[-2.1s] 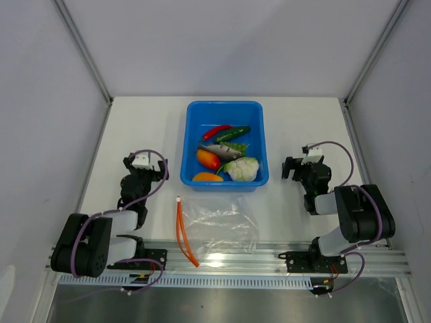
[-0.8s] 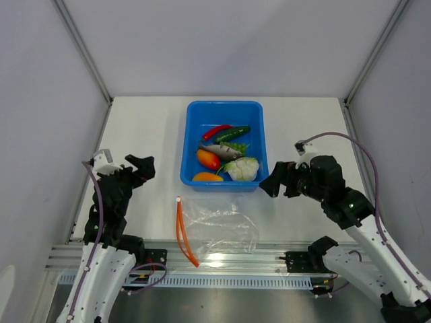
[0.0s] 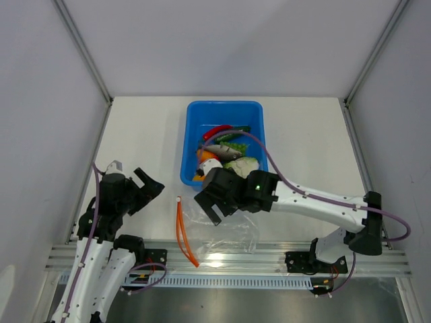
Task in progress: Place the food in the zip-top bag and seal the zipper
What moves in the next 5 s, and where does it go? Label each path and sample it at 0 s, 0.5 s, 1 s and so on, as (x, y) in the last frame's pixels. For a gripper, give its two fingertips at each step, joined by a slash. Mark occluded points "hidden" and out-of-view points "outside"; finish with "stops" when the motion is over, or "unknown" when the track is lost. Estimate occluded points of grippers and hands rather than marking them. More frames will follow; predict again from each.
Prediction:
clear zip-top bag with orange zipper: (217, 227) (217, 227) (218, 226) (220, 225) (221, 223) (210, 212) (206, 210) (200, 209) (179, 202) (158, 195) (163, 192)
robot's left gripper: (145, 200)/(162, 186) (127, 214)/(143, 194) (123, 219)/(133, 195) (121, 218)/(130, 193) (119, 219)/(134, 196) (152, 207)/(166, 196) (164, 207)/(176, 198) (167, 210)/(177, 201) (159, 200)/(159, 200) (147, 194)/(147, 194) (150, 189)/(150, 189)
robot's right gripper: (213, 214)/(233, 196) (188, 232)/(206, 212) (181, 231)/(200, 214) (190, 229)/(203, 220) (204, 221)/(204, 221) (200, 199)/(200, 199) (196, 197)/(196, 197) (191, 197)/(191, 197) (186, 189)/(186, 189) (167, 175)/(183, 168) (208, 132)/(229, 128)

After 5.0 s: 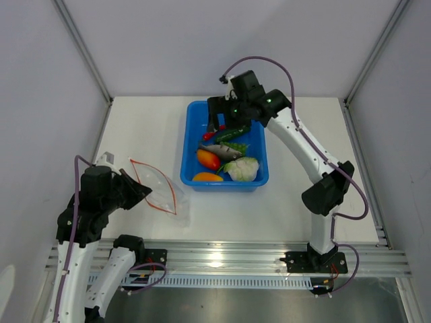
grey toy fish: (222, 151) (222, 151) (222, 151) (218, 153) (219, 153) (219, 151) (219, 148) (195, 157) (180, 167) (172, 172) (170, 173)
robot's right gripper: (208, 132)/(229, 128) (224, 143)/(240, 141) (219, 149)/(231, 147) (217, 155)/(228, 153) (220, 157)/(226, 156) (224, 153)/(231, 152) (227, 146)/(235, 144) (202, 166)/(210, 162) (188, 173)/(197, 168) (179, 179)/(188, 175) (176, 179)/(184, 175)

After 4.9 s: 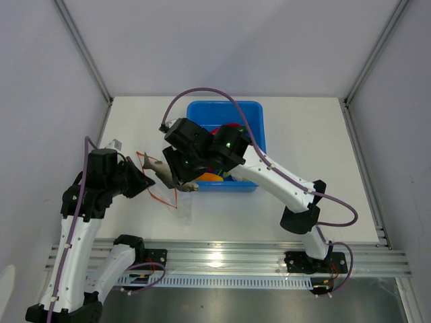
clear zip-top bag with orange zipper: (167, 187) (168, 186) (170, 187) (171, 186) (173, 187) (174, 188) (175, 188) (177, 189) (178, 190) stops
grey toy fish: (169, 174) (171, 169) (168, 174) (170, 173) (169, 175) (170, 178) (174, 182) (176, 185) (178, 187) (179, 189) (181, 196)
robot's left gripper: (153, 182)/(153, 182) (154, 181)/(154, 181) (156, 181)/(156, 181) (157, 180)/(157, 180) (161, 183)/(161, 183) (165, 183)/(165, 183) (166, 182)/(166, 182) (167, 184)/(167, 184) (169, 185)/(169, 185) (169, 185)/(169, 185) (170, 194)/(170, 194)
robot's right gripper: (176, 180)/(184, 176) (178, 175)/(187, 172) (175, 179)/(183, 175) (176, 178)/(184, 174) (175, 181)/(182, 177) (174, 182)/(181, 178) (170, 186)/(184, 178) (182, 179)/(192, 174) (169, 172)/(177, 167) (177, 174)/(178, 173) (183, 174)/(183, 174)

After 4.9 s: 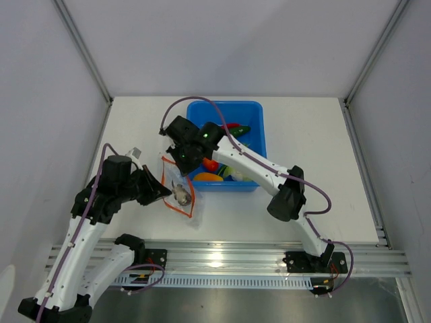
clear zip-top bag with orange zipper: (182, 191) (180, 192) (168, 184) (170, 186) (168, 192) (161, 201) (166, 204) (171, 203) (175, 200) (178, 198) (181, 196)
grey toy fish: (181, 194) (182, 204) (169, 198) (169, 201) (163, 209) (152, 218) (160, 224) (167, 222) (174, 218) (178, 216) (181, 216)
robot's left gripper: (170, 192)/(170, 192) (169, 196)/(169, 196) (162, 187)/(162, 187) (168, 192)/(168, 192) (176, 210)/(176, 210) (174, 193)/(174, 193) (170, 185)/(170, 185) (175, 191)/(175, 191) stops
robot's right gripper: (183, 175)/(183, 175) (180, 175)/(180, 175) (173, 167)/(173, 167) (185, 171)/(185, 171) (185, 184)/(185, 184) (185, 175)/(185, 175) (189, 173)/(190, 173) (185, 164)/(206, 155) (227, 136)/(249, 135) (236, 162)/(259, 160) (234, 171)/(255, 168)

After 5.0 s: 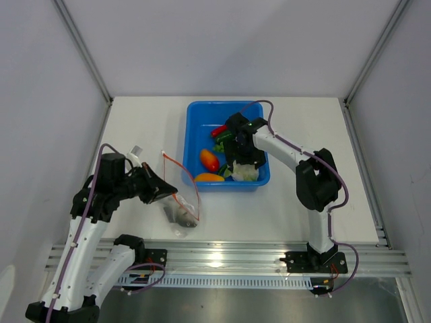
toy cauliflower: (243, 169) (241, 169) (242, 168) (242, 168) (242, 168) (241, 167) (239, 163) (237, 156) (224, 146) (206, 161) (191, 175)
robot's right gripper: (234, 171)/(256, 168) (241, 168)/(248, 167) (242, 166)/(249, 165) (244, 155)/(244, 155) (235, 164)/(257, 161) (234, 177)/(255, 173) (236, 174)/(248, 171) (237, 165)/(242, 163) (222, 159)/(229, 157) (203, 176)/(204, 176) (193, 189)/(196, 193)

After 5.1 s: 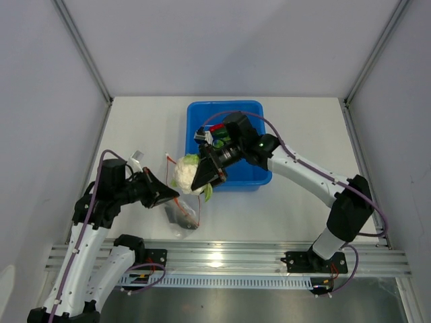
clear zip-top bag with orange zipper: (182, 199) (181, 199) (183, 201) (180, 209) (177, 212) (176, 213) (176, 213) (178, 207) (182, 196) (182, 201) (182, 201)
grey toy fish: (181, 216) (181, 216) (179, 218) (176, 224) (174, 227) (174, 227) (174, 228) (181, 221) (195, 208) (193, 212) (193, 212)
toy cauliflower: (190, 175) (185, 178) (188, 182) (189, 193) (180, 207) (176, 211) (176, 211) (178, 207) (181, 202) (181, 207) (180, 208)
robot's left gripper: (178, 194)/(178, 194) (178, 195)/(178, 195) (177, 194)/(177, 194) (177, 195)/(177, 195) (177, 195)/(177, 195) (177, 196)/(177, 196) (177, 197)/(177, 197) (177, 198)/(177, 198) (175, 200)/(175, 200) stops
robot's right gripper: (192, 190)/(196, 193) (184, 192)/(191, 194) (191, 196)/(200, 195) (184, 207)/(201, 198) (187, 191)/(206, 181) (208, 207)/(220, 203) (199, 204)/(209, 201) (198, 201)/(198, 201) (184, 186)/(184, 186) (182, 189)/(192, 184) (198, 136)/(216, 139)

